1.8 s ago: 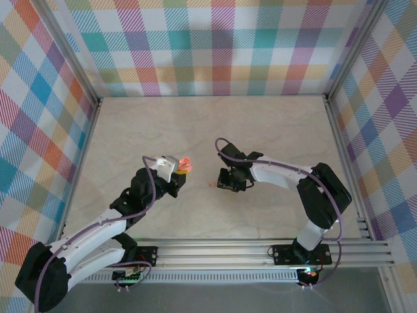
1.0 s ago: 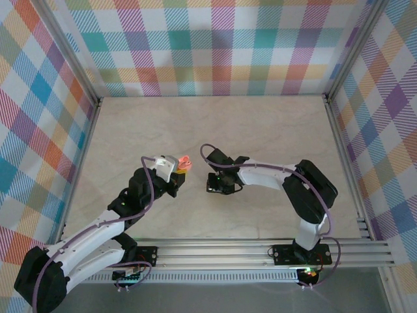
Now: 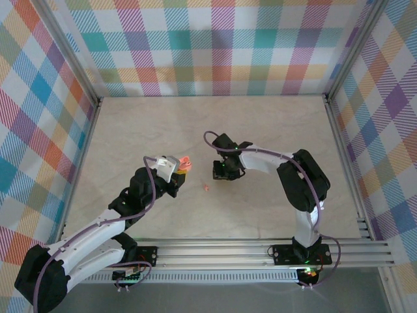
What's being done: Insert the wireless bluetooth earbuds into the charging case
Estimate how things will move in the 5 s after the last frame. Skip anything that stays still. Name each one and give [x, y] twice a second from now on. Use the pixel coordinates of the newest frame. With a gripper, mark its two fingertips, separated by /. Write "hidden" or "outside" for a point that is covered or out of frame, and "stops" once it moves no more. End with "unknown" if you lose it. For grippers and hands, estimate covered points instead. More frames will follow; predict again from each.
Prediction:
pink earbud: [207, 187] hidden hidden hidden hidden hidden [227, 178] [228, 185] stops
robot's right gripper: [216, 178]/[221, 178] [206, 185]/[213, 184] [206, 188]/[215, 184] [225, 169]/[234, 166] [236, 165]/[244, 165] [224, 163]/[227, 163] [228, 176]/[230, 176] [231, 177]/[237, 179] [221, 183]/[230, 180] [224, 184]/[230, 182] [225, 184]/[231, 182]

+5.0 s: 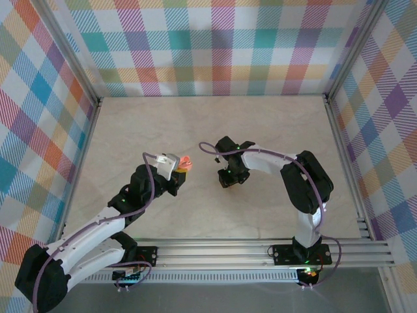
pink charging case: [185, 164] [186, 163] [186, 162] [187, 160] [187, 159] [189, 157] [192, 157] [204, 160] [208, 160] [207, 158] [206, 156]
pink earbud: [231, 186] [231, 186] [233, 183] [236, 180] [237, 179] [237, 180] [235, 177] [228, 156] [218, 153] [206, 161] [204, 159]
robot's left gripper: [183, 169]/[185, 170] [183, 168]/[185, 169] [184, 165]/[186, 166] [185, 164]/[188, 165] [186, 163]/[188, 164] [188, 163]/[190, 164] [189, 162]/[191, 163] [202, 164]/[204, 166] [209, 163]/[210, 165] [209, 161]/[210, 163] [208, 159]/[209, 161]
robot's right gripper: [225, 184]/[231, 182] [228, 183]/[230, 182] [233, 177]/[236, 177] [234, 176]/[241, 177] [241, 174]/[249, 175] [251, 171]/[253, 171] [227, 179]/[228, 179] [224, 151]/[224, 151] [216, 144]/[216, 144] [204, 151]/[204, 151] [204, 152]/[204, 151]

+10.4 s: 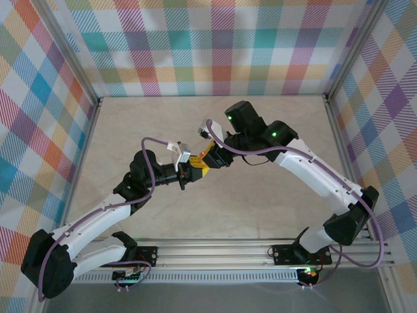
robot's right gripper: [203, 159]/[207, 153] [202, 160]/[207, 151] [203, 157]/[208, 149] [207, 152]/[213, 146] [205, 158]/[209, 155] [203, 162]/[210, 156] [203, 158]/[209, 153] [204, 158]/[208, 154] [203, 158]/[206, 153] [203, 159]/[207, 153] [202, 159]/[208, 149]

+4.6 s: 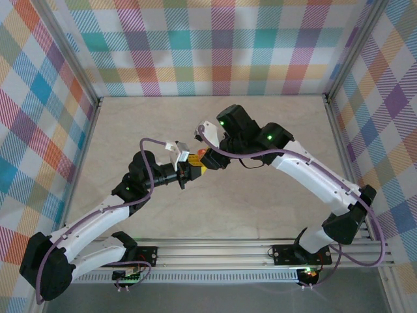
pink earbud: hidden hidden hidden [206, 152] [205, 151] [204, 152] [204, 152] [203, 153] [207, 160] [209, 163] [208, 164]
robot's right gripper: [203, 159]/[208, 151] [202, 159]/[208, 149] [203, 150]/[209, 142] [218, 148]/[227, 147] [211, 146]/[219, 147] [206, 150]/[215, 150] [206, 150]/[210, 150] [208, 147]/[210, 147] [208, 151]/[210, 149] [215, 158]/[216, 156] [215, 159]/[216, 157]

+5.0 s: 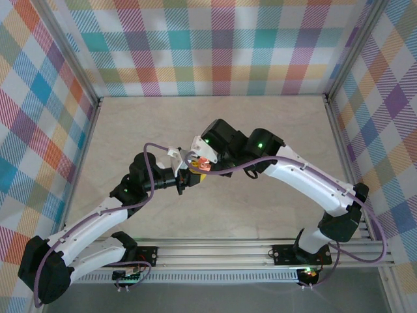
robot's right gripper: [215, 159]/[216, 157] [216, 162]/[217, 160] [215, 163]/[216, 161] [214, 165]/[215, 162] [212, 168]/[214, 163] [206, 172]/[209, 161] [216, 154]/[221, 147] [206, 159]/[208, 157] [202, 164]/[202, 163] [203, 162]/[203, 162] [205, 161]/[205, 161]

